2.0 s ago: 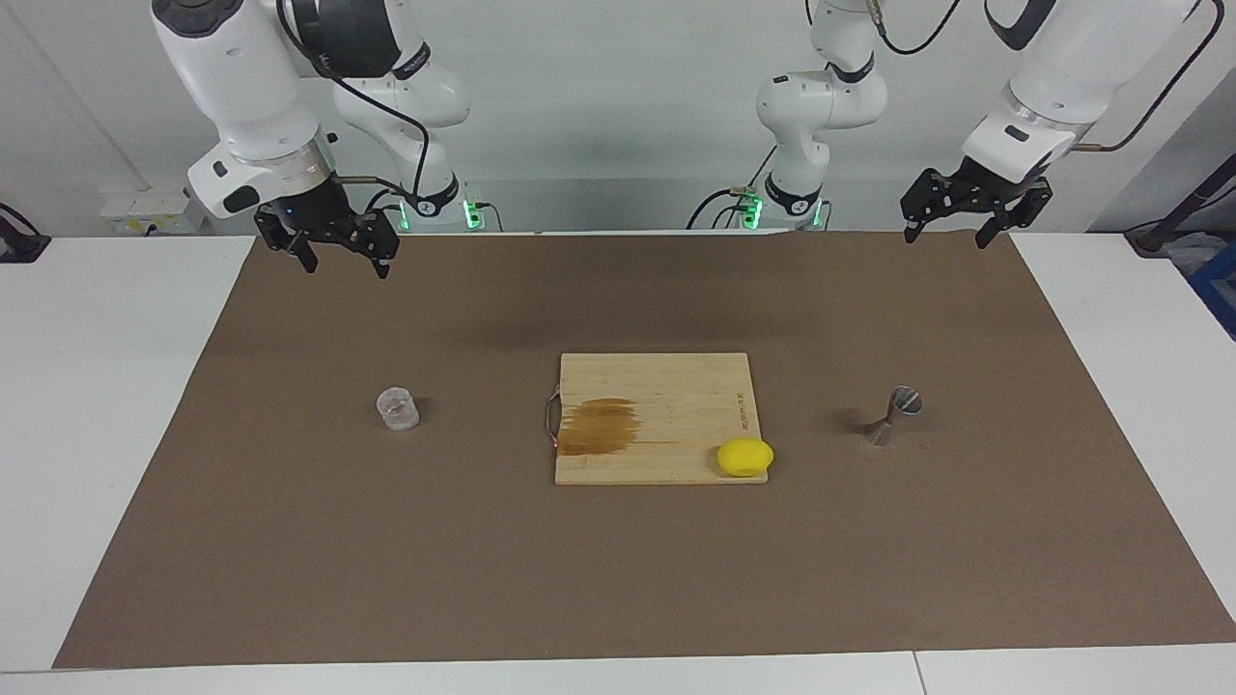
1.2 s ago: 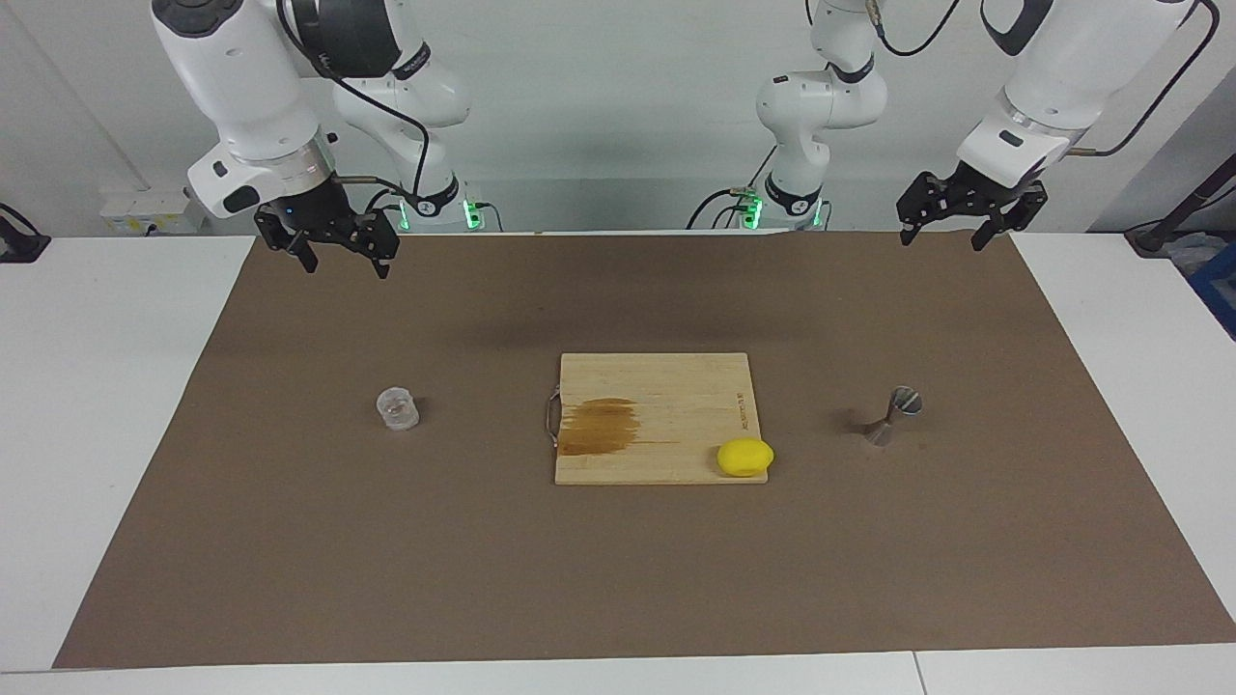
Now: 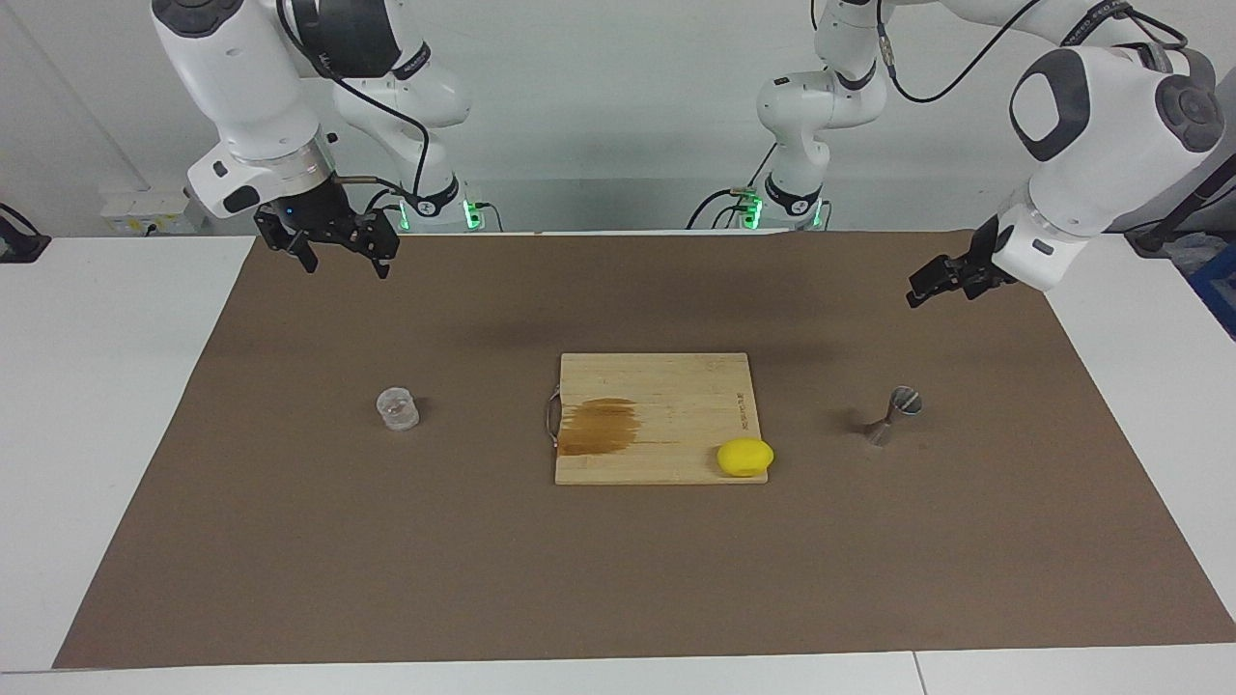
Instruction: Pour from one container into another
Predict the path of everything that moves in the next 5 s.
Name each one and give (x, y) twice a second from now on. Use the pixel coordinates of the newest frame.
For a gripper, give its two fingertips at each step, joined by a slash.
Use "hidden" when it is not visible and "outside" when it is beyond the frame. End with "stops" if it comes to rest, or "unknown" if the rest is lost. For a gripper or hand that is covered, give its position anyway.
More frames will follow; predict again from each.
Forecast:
metal jigger: (894, 415) (894, 415) (894, 415) (894, 415) (894, 415) (894, 415) (894, 415) (894, 415) (892, 414) (880, 412) (856, 407)
robot's left gripper: (931, 328)/(969, 305) (942, 369)/(937, 324) (934, 379)/(915, 333) (943, 412)/(909, 366) (937, 419)/(901, 374) (930, 420)/(894, 375) (921, 421)/(887, 375) (917, 420)/(885, 377) (905, 414)/(887, 389) (904, 413)/(886, 388) (856, 406)/(841, 379)

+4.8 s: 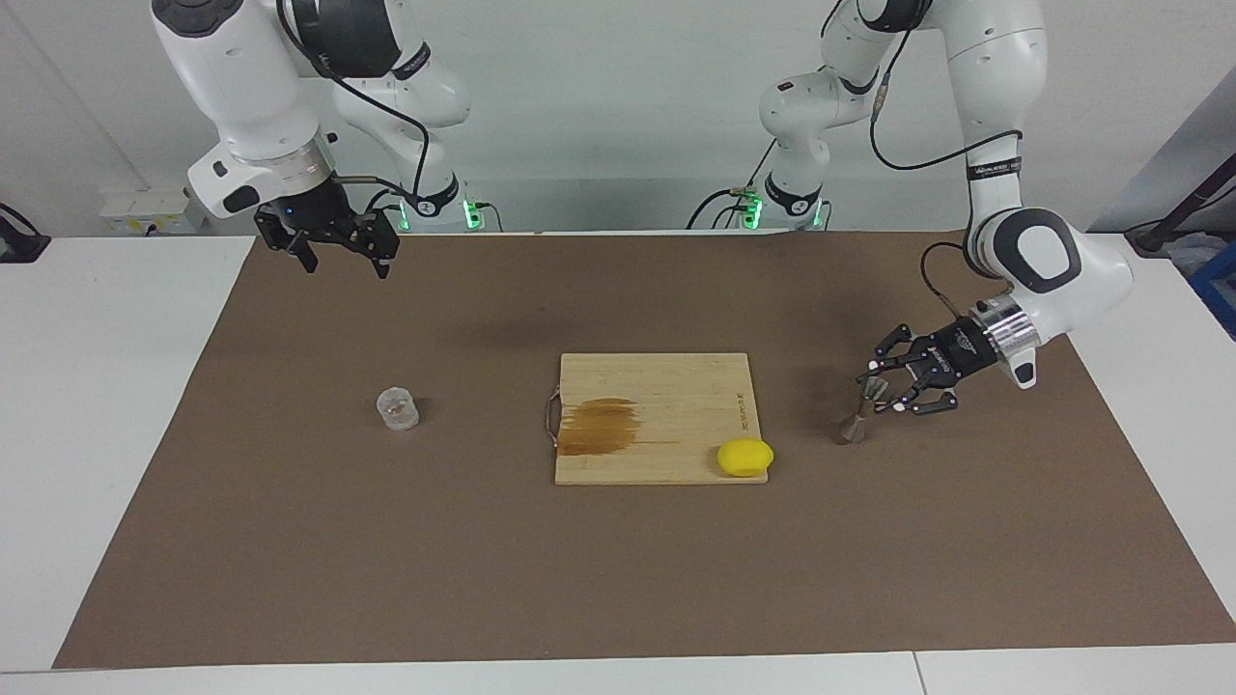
metal jigger: (863, 409) (840, 402) (724, 385) (658, 388) (614, 392) (600, 397) stops
robot's left gripper: (875, 410)/(859, 384) (826, 394)/(811, 365) (733, 386)/(720, 356) (641, 389)/(624, 362) (612, 398)/(594, 374) (598, 398)/(581, 375) (597, 401)/(581, 378) (596, 403)/(581, 380) (606, 408)/(577, 365) (599, 389)/(574, 344) (664, 397)/(653, 351)
robot's right gripper: (316, 267)/(382, 272) (316, 267)/(382, 272) (316, 267)/(382, 272) (315, 266)/(381, 273) (320, 279)/(374, 301) (342, 318)/(368, 359) (358, 364)/(354, 415) (375, 378)/(368, 426) (377, 385)/(372, 431) (398, 385)/(394, 430) (403, 388)/(400, 427)

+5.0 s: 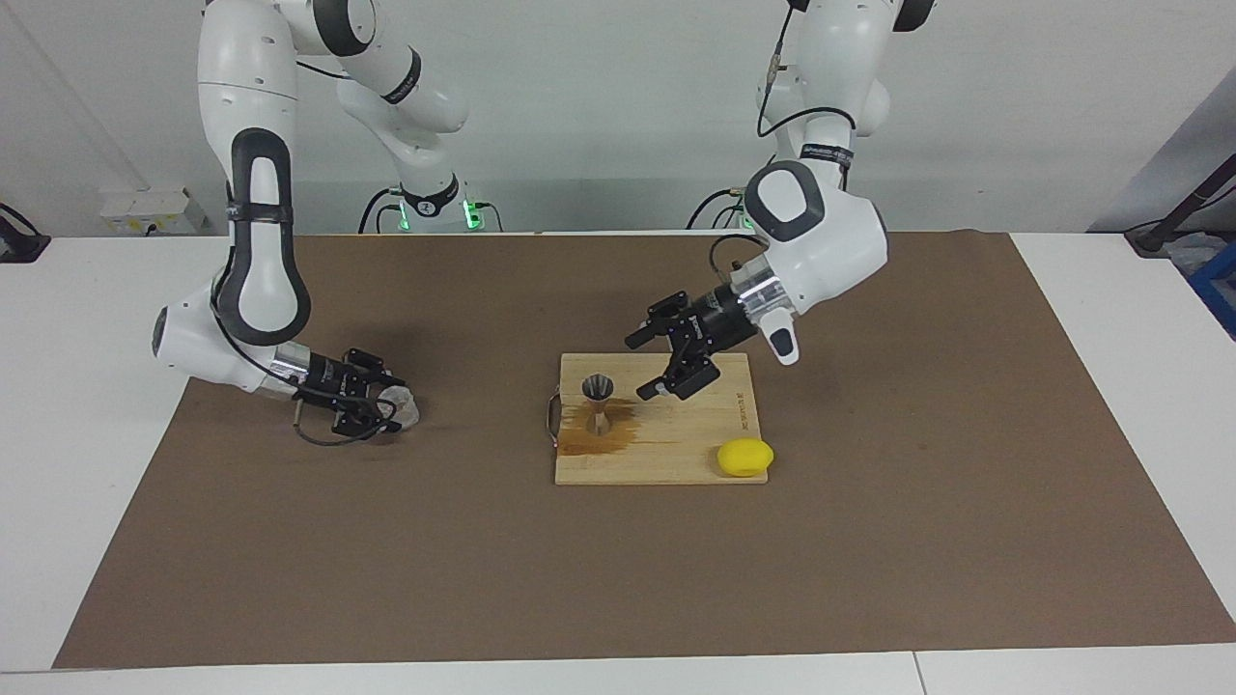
small clear glass: (398, 407) (400, 404) (413, 404) (444, 404) (484, 401) (529, 393) (556, 389) (563, 389) stops
robot's left gripper: (658, 397)/(647, 351) (757, 417)/(753, 376) (834, 431)/(836, 390) (930, 392)/(944, 358) (960, 344)/(1008, 330) (910, 285)/(975, 284) (901, 271)/(967, 271) (889, 261)/(954, 264) (893, 253)/(959, 257) stops
robot's right gripper: (402, 388)/(400, 428) (407, 396)/(405, 425) (407, 400)/(405, 424) (451, 398)/(447, 425) (495, 395)/(491, 424) (536, 389)/(535, 418) (548, 390)/(550, 417) (557, 388)/(563, 414) (559, 388)/(568, 412) stops

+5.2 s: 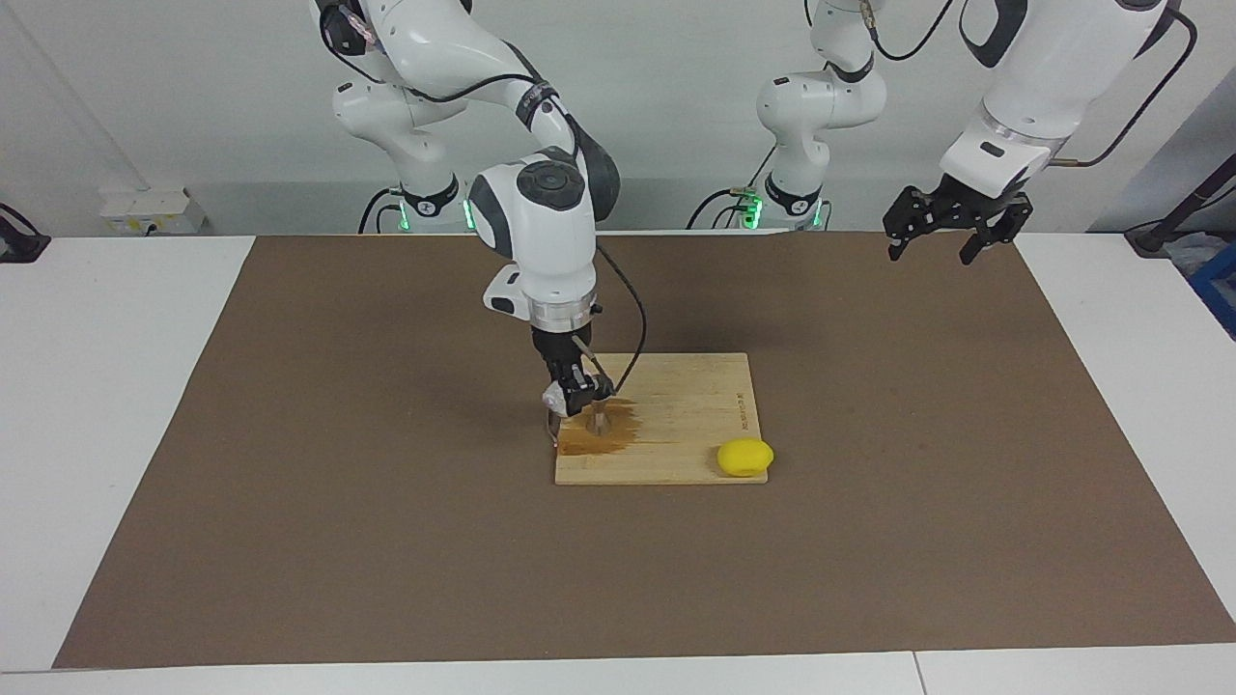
small clear glass: (568, 394) (568, 394) (568, 394) (569, 391) (573, 388) (568, 388) (526, 401) (478, 410) (437, 408) (394, 405) (375, 404)
robot's right gripper: (560, 389)/(573, 412) (561, 389)/(574, 411) (561, 388)/(575, 411) (560, 386)/(573, 408) (569, 381)/(581, 404) (554, 388)/(561, 413) (525, 401)/(525, 430) (475, 404)/(474, 431) (432, 403)/(430, 428) (403, 401)/(400, 425) (380, 398)/(377, 422)

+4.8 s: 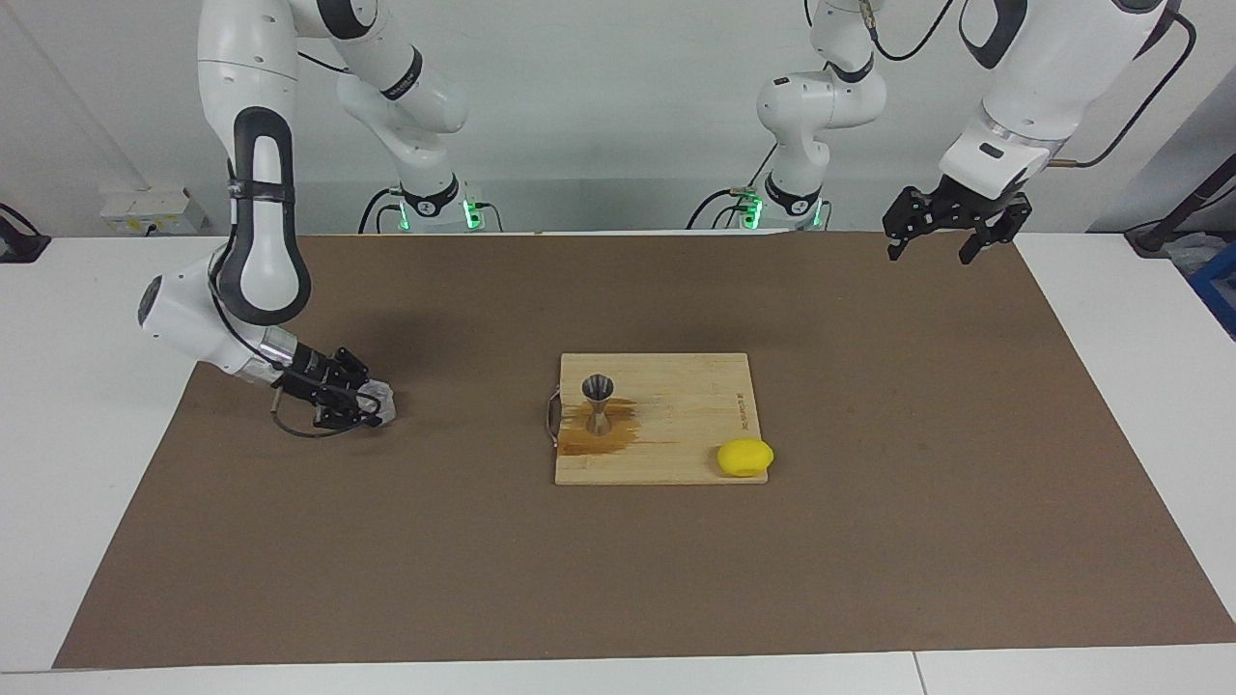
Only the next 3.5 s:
robot's right gripper: (385, 399)/(381, 422) (368, 386)/(363, 427) (342, 360)/(357, 395) (351, 354)/(397, 369) (370, 322)/(427, 326) (324, 259)/(392, 263) stops

